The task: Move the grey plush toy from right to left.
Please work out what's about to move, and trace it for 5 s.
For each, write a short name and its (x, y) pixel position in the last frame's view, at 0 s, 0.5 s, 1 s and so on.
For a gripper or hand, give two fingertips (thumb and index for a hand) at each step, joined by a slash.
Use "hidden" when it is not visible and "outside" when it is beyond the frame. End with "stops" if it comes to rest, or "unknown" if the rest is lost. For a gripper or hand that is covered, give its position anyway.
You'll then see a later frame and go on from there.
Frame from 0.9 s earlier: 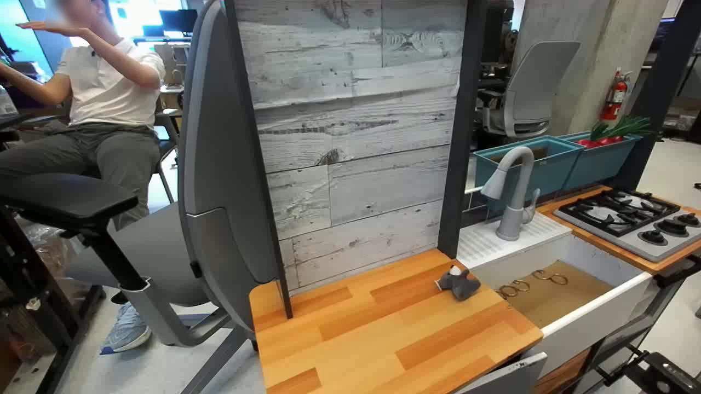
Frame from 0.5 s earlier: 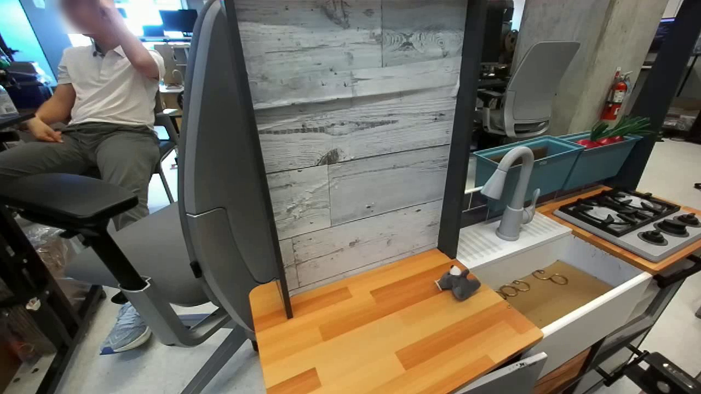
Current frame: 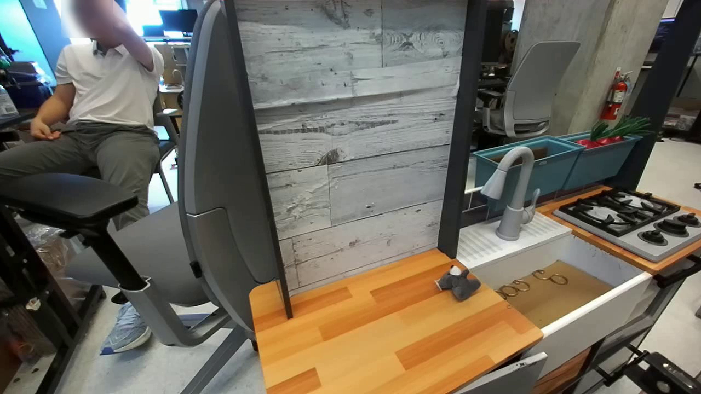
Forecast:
grey plush toy: (458, 283) (458, 283) (458, 283) (458, 283) (458, 283) (458, 283) (458, 283) (454, 288) (425, 294) (414, 305) (406, 317)
black robot gripper: outside outside (526, 193)/(559, 160) (473, 224)/(504, 194) (451, 250)/(481, 221) (438, 273)/(469, 245) (425, 297)/(456, 269) (440, 298)/(450, 287) (412, 304)/(420, 295) (398, 317)/(408, 306) (387, 330)/(398, 318)
human hand on the left: (51, 130)/(55, 137) (53, 130)/(56, 137) (53, 130)/(56, 137) (52, 129)/(55, 136) (42, 129)/(47, 137) (30, 128)/(37, 139) (18, 128)/(27, 141) (12, 129)/(20, 139) (7, 131)/(15, 143) stops

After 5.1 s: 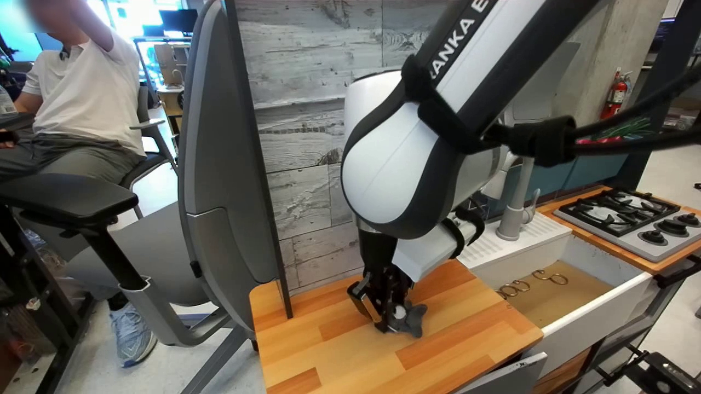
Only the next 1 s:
black robot gripper: (386, 332)/(396, 320) (381, 349)/(416, 311) (396, 325)/(439, 282)

